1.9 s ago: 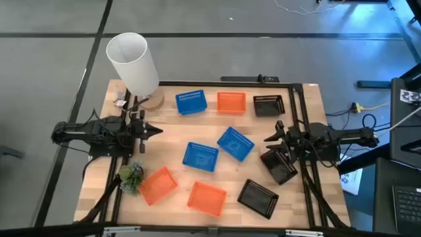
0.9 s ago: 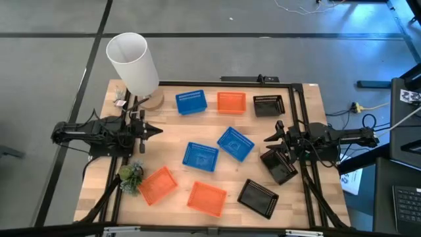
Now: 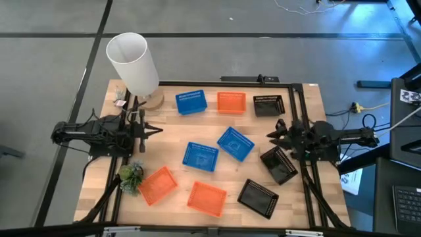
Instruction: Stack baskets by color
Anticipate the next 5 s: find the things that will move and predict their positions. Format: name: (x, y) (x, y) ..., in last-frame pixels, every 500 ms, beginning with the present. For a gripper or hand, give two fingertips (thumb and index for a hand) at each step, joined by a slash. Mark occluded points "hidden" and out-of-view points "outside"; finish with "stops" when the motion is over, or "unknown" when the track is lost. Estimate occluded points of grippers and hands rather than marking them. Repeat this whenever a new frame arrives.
orange plastic basket: (157, 186) (157, 186) (157, 186) (157, 186) (157, 186) (157, 186) (157, 186) (157, 186) (157, 186) (157, 186) (169, 170)
robot's left gripper: (164, 131)/(164, 131) (163, 131)/(163, 131) (163, 131)/(163, 131) (165, 130)/(165, 130) (182, 132)/(182, 132) (187, 141)/(187, 141) (176, 154)/(177, 159) (161, 165)/(164, 171) (161, 166)/(163, 172) (161, 168)/(162, 172) (162, 173)/(162, 173)
robot's right gripper: (272, 141)/(269, 136) (276, 123)/(277, 119) (266, 145)/(267, 141) (265, 153)/(266, 149) stops

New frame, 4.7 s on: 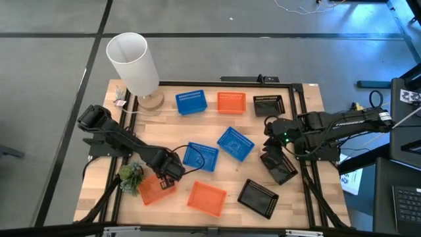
orange plastic basket: (157, 187) (177, 158) (198, 130) (212, 110) (208, 124) (206, 127) stops
black plastic basket: (279, 165) (279, 165) (279, 165) (279, 165) (279, 165) (279, 165) (279, 165) (279, 165) (278, 165) (274, 166) (275, 132)
robot's left gripper: (161, 170)/(162, 170) (165, 172)/(165, 172) (202, 122)/(202, 122) (215, 99)/(215, 99) (215, 114)/(215, 114) (216, 115)/(216, 118) (204, 119)/(205, 122) (182, 132)/(182, 136) (164, 130)/(166, 133) (163, 132)/(164, 136) (161, 138)/(162, 142)
robot's right gripper: (263, 151)/(264, 146) (263, 151)/(264, 146) (265, 155)/(265, 151) (267, 160)/(267, 155) (268, 162)/(268, 157) (268, 163)/(268, 158) (275, 155)/(277, 151) (281, 153)/(285, 149) (278, 158)/(282, 154) (276, 157)/(276, 157) (280, 110)/(280, 110)

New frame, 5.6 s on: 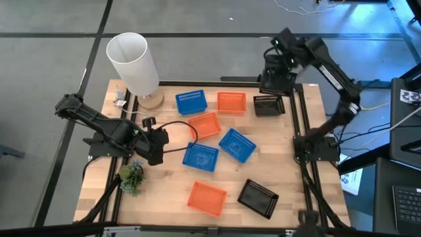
black plastic basket: (277, 82) (274, 89) (272, 93) (273, 98) (272, 100) (271, 101) stops
operator's hand: outside (316, 228)/(328, 220) (308, 219)/(321, 209) (305, 217)/(317, 208) (304, 217)/(316, 208) (303, 217)/(315, 209) (306, 216)/(318, 207) (305, 217)/(317, 208) stops
robot's right gripper: (274, 72)/(274, 71) (268, 80)/(268, 80) (265, 84)/(265, 84) (265, 91)/(265, 91) (264, 92)/(264, 92) (264, 93)/(263, 92) (265, 93)/(265, 93) (267, 94)/(266, 93) (264, 95)/(264, 94) stops

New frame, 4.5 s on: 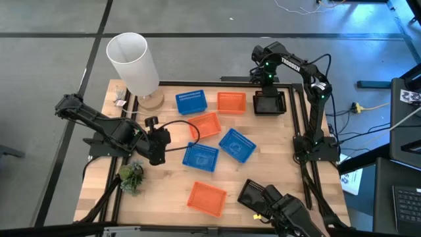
robot's left gripper: (169, 137)/(169, 141) (169, 137)/(169, 141) (169, 137)/(169, 141) (169, 138)/(169, 141) (169, 138)/(169, 141) (169, 137)/(169, 141) (170, 138)/(171, 142) (170, 138)/(171, 142) (169, 148)/(169, 152) (165, 143)/(165, 147) (164, 143)/(165, 147)
robot's right gripper: (263, 94)/(263, 94) (263, 94)/(263, 94) (264, 95)/(263, 94) (264, 95)/(263, 93) (259, 93)/(260, 91) (247, 105)/(247, 103) (230, 123)/(229, 121) (218, 128)/(217, 126) (215, 132)/(214, 129) (211, 137)/(210, 135) (208, 136)/(207, 134)

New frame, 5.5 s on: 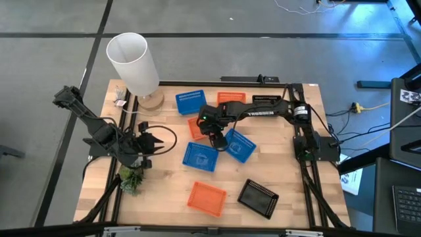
orange plastic basket: (205, 126) (205, 126) (204, 124) (206, 113) (227, 96) (229, 96) (231, 97) stops
robot's right gripper: (209, 140)/(207, 132) (211, 137)/(210, 131) (208, 134)/(208, 134) (216, 122)/(216, 122) (234, 100)/(234, 100) (237, 101)/(237, 101) (235, 106)/(235, 106) stops

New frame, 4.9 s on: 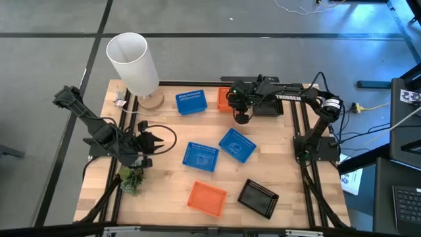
blue plastic basket: (237, 145) (237, 145) (237, 145) (237, 145) (237, 145) (237, 145) (234, 145) (224, 141) (211, 136) (204, 132) (204, 132)
robot's left gripper: (164, 141)/(165, 145) (164, 143)/(165, 147) (164, 144)/(164, 148) (164, 144)/(164, 148) (164, 144)/(164, 148) (164, 144)/(165, 147) (167, 143)/(167, 147) (167, 138)/(168, 142) (172, 133)/(173, 137) (186, 126)/(186, 130) (191, 117)/(193, 119)
robot's right gripper: (236, 108)/(236, 108) (236, 108)/(236, 108) (234, 107)/(234, 106) (234, 108)/(234, 105) (236, 108)/(238, 103) (246, 142)/(246, 137) (258, 158)/(259, 153) (227, 142)/(228, 136) (255, 133)/(257, 127) (263, 139)/(266, 134) (259, 141)/(262, 136)

